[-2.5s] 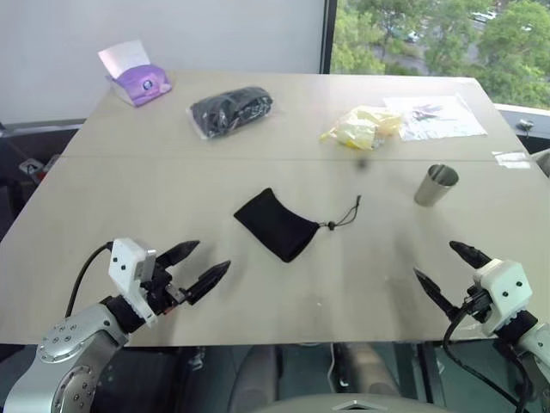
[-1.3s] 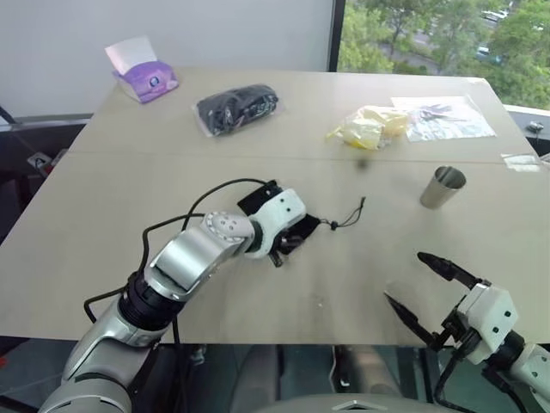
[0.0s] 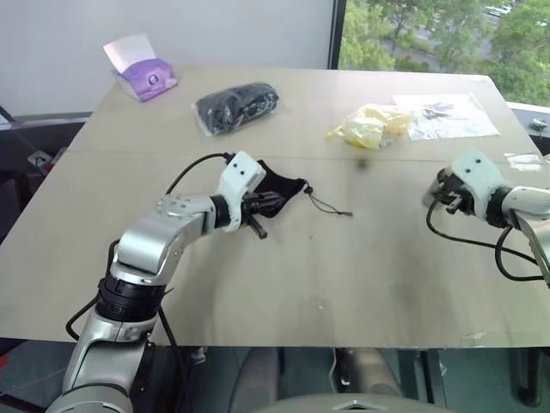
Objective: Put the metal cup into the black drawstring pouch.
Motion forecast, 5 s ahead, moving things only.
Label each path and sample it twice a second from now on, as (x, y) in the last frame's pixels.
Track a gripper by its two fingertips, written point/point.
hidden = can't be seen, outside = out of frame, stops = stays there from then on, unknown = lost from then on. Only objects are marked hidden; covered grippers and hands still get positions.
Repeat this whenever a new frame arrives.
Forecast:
black drawstring pouch: (267, 188) (271, 186) (276, 186) (281, 190) (274, 192) (261, 192) (259, 186) (255, 182) (236, 194) (254, 182) (266, 189)
metal cup: (443, 187) (394, 180) (331, 184) (324, 200) (320, 195) (303, 197) (302, 189) (302, 189) (307, 188) (308, 183) (323, 182)
left gripper: (280, 194)/(284, 200) (289, 190)/(293, 195) (300, 190)/(303, 196) (303, 193)/(305, 198) (299, 194)/(302, 199) (295, 182)/(297, 186) (296, 176)/(298, 181) (289, 174)/(291, 178) (255, 193)/(259, 197) (282, 173)/(284, 177) (288, 174)/(290, 177)
right gripper: (432, 191)/(447, 170) (387, 182)/(406, 164) (327, 183)/(351, 168) (317, 203)/(338, 189) (317, 194)/(338, 183) (296, 194)/(316, 186) (302, 181)/(321, 176) (303, 181)/(321, 178) (307, 183)/(327, 176) (306, 176)/(327, 169) (328, 176)/(346, 176)

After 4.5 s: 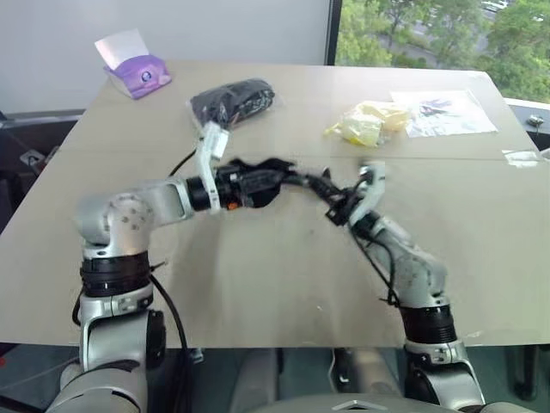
black drawstring pouch: (254, 182) (266, 189) (269, 193) (266, 195) (263, 194) (268, 193) (274, 196) (261, 184) (263, 185) (278, 199) (287, 207)
metal cup: (308, 183) (323, 182) (312, 198) (304, 205) (297, 207) (287, 205) hidden hidden hidden hidden hidden
left gripper: (282, 173)/(284, 177) (288, 174)/(290, 177) (290, 180)/(293, 184) (289, 184)/(291, 187) (286, 184)/(289, 188) (298, 184)/(300, 187) (303, 180)/(306, 184) (276, 165)/(279, 169) (276, 160)/(280, 167) (300, 163)/(310, 176) (327, 168)/(337, 183)
right gripper: (306, 176)/(327, 169) (328, 176)/(346, 176) (316, 193)/(333, 193) (306, 200)/(323, 198) (297, 201)/(314, 199) (279, 208)/(298, 197) (279, 212)/(297, 197) (291, 213)/(308, 190) (302, 201)/(317, 181) (329, 173)/(336, 163) (345, 157)/(348, 152)

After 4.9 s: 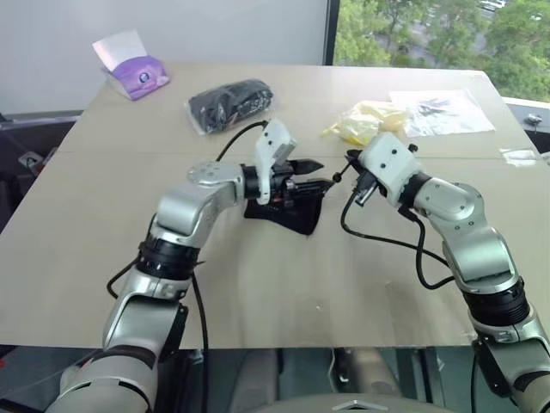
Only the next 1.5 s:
left gripper: (324, 166)/(334, 182) (340, 175)/(346, 185) (319, 203)/(322, 208) (315, 205)/(319, 210)
right gripper: (345, 157)/(348, 151) (345, 159)/(348, 154) (391, 175)/(398, 166) (382, 208)/(405, 191)

